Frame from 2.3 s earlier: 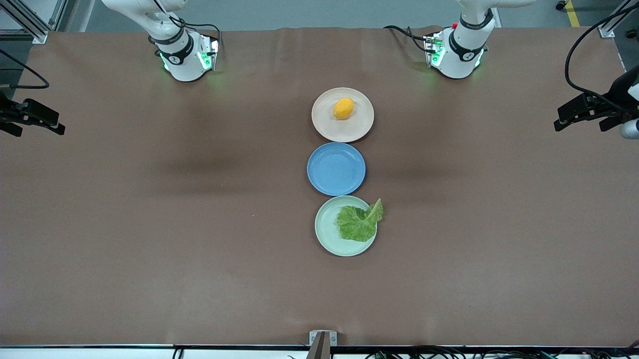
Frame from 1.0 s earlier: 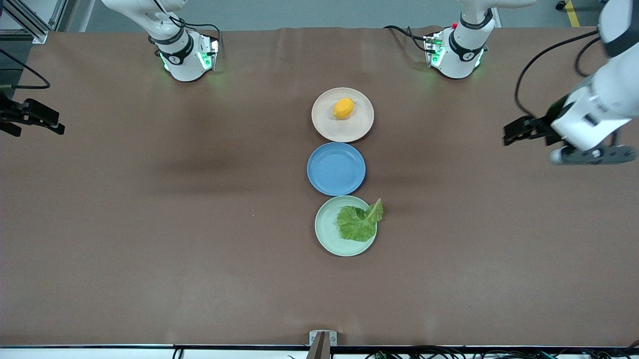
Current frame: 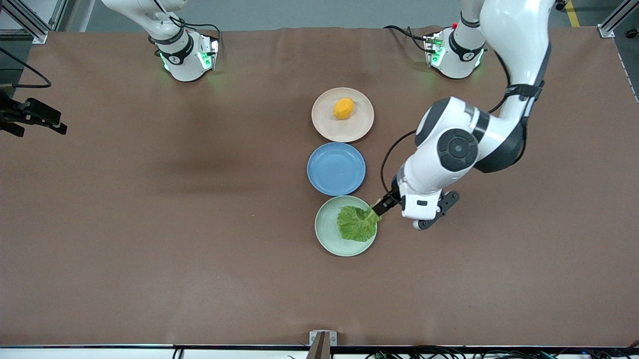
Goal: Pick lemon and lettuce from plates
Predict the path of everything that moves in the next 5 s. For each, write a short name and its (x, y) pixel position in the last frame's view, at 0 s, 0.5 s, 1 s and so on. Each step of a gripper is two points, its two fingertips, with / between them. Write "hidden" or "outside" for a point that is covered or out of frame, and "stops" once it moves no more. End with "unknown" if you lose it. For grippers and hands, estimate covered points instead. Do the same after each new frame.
green lettuce leaf: (359, 221) (359, 221) (359, 221) (359, 221) (359, 221) (359, 223) (358, 227) (368, 228) (378, 228) (399, 225) (426, 208)
robot's left gripper: (379, 209)/(401, 189) (355, 231)/(361, 204) (351, 229)/(358, 204) (351, 232)/(359, 210) (348, 228)/(355, 208) (349, 227)/(355, 211) (351, 224)/(353, 216) (352, 221)/(352, 220) (351, 225)/(351, 224) (389, 214)/(390, 213) (434, 195)/(435, 193)
robot's right gripper: (25, 133)/(64, 131) (24, 133)/(64, 131) (22, 133)/(62, 131) (22, 133)/(62, 131) (26, 139)/(65, 137) (54, 171)/(90, 169) (123, 161)/(154, 170) (233, 125)/(261, 141) (295, 98)/(321, 112) (324, 96)/(346, 110) (333, 97)/(353, 110)

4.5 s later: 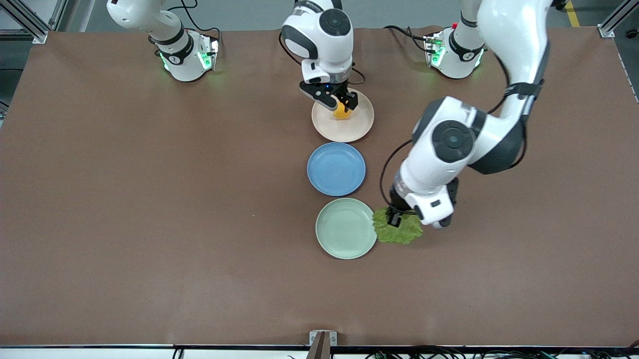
yellow lemon: (343, 108) (343, 108) (342, 109) (336, 116) (329, 124) (311, 138) (232, 170) (177, 184) stops
green lettuce leaf: (398, 225) (425, 209) (447, 195) stops
robot's left gripper: (387, 215)/(388, 213) (433, 195)/(434, 194) (441, 183)/(442, 182) (449, 179)/(450, 178) (450, 182)/(451, 180) (446, 190)/(451, 184) (456, 206)/(473, 188) (501, 181)/(530, 170) (551, 146)/(587, 139) (574, 140)/(614, 135) (580, 140)/(622, 135)
robot's right gripper: (324, 96)/(345, 109) (333, 97)/(353, 110) (335, 105)/(353, 117) (336, 108)/(351, 118) (334, 112)/(347, 121) (303, 137)/(320, 143) (220, 173)/(239, 175) (160, 188)/(178, 187) (165, 189)/(182, 187) stops

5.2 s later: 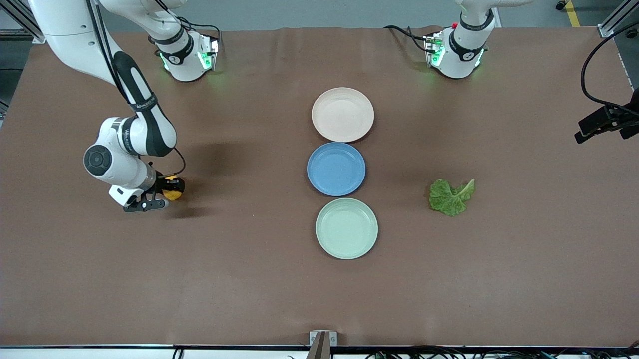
robot's right gripper: (164, 192)/(180, 190) (160, 192)/(181, 189) (136, 194)/(163, 191) (82, 185)/(116, 182) (51, 173)/(89, 171) (42, 167)/(80, 167) (32, 154)/(70, 154) (37, 137)/(75, 136) (34, 132)/(73, 130) stops

